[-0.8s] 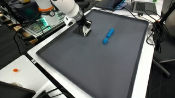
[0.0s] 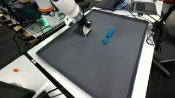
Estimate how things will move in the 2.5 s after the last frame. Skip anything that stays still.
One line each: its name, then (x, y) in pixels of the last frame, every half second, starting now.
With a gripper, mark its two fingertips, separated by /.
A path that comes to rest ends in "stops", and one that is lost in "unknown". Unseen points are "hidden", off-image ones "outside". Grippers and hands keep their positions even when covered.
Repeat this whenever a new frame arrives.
gripper: (88, 28)/(89, 28) (87, 28)/(90, 28) (85, 27)/(93, 27) (83, 25)/(92, 25) (82, 19)/(93, 18) (85, 10)/(97, 6)

